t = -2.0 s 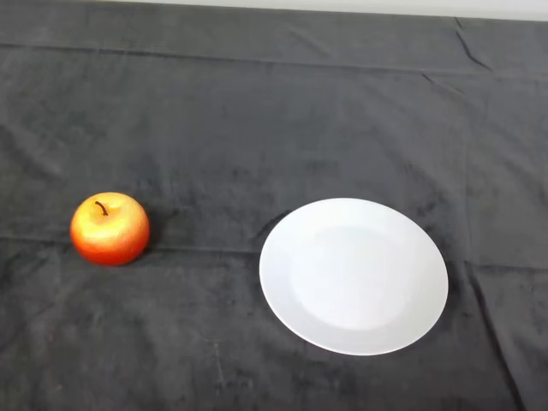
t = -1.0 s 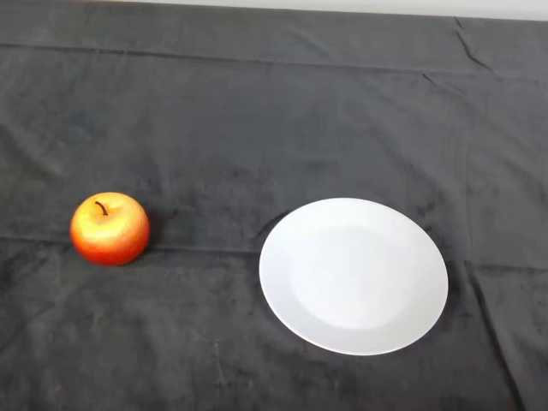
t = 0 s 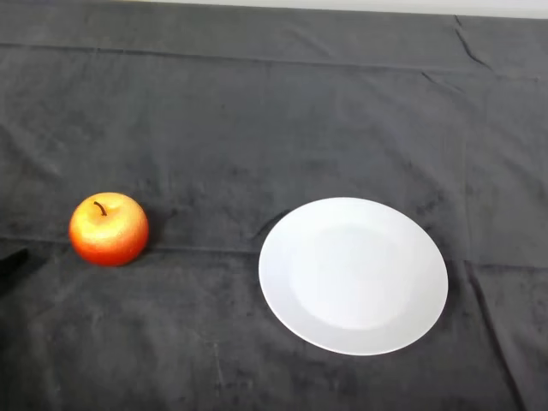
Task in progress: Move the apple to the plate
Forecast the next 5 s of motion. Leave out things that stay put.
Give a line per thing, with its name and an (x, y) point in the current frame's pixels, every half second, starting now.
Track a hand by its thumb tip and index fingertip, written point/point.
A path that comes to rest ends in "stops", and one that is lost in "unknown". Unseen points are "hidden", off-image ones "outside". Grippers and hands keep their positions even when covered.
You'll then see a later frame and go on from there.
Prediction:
red-yellow apple: (110, 229) (116, 223) (120, 223) (122, 223) (146, 226) (164, 220) (204, 212) (242, 192) (296, 211) (330, 230) (349, 239)
black robot hand: (27, 253)/(0, 171) (96, 255)/(0, 158) (139, 272)/(19, 158) (174, 271)/(77, 143) (187, 262)/(163, 178) (200, 259)/(184, 177) (238, 254)/(226, 170) (271, 235)/(269, 147) (316, 258)/(330, 170) (342, 281)/(374, 197) (355, 289)/(397, 209)

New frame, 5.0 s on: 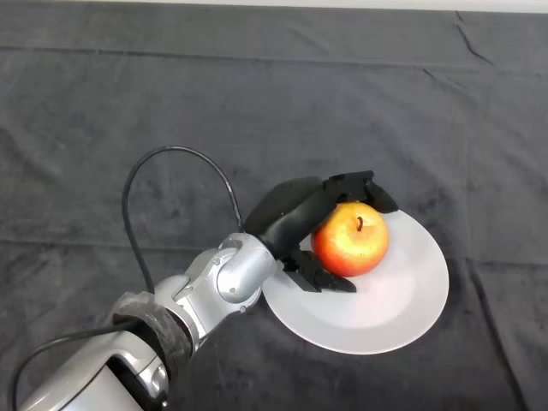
red-yellow apple: (349, 239) (355, 225) (345, 236) stops
black robot hand: (355, 289)/(397, 209) (360, 291)/(398, 156) (356, 290)/(386, 138) (323, 284)/(352, 123) (293, 261)/(303, 86) (241, 242)/(225, 61) (189, 242)/(126, 69) (135, 226)/(14, 71) (80, 220)/(0, 81) (39, 218)/(0, 98) outside

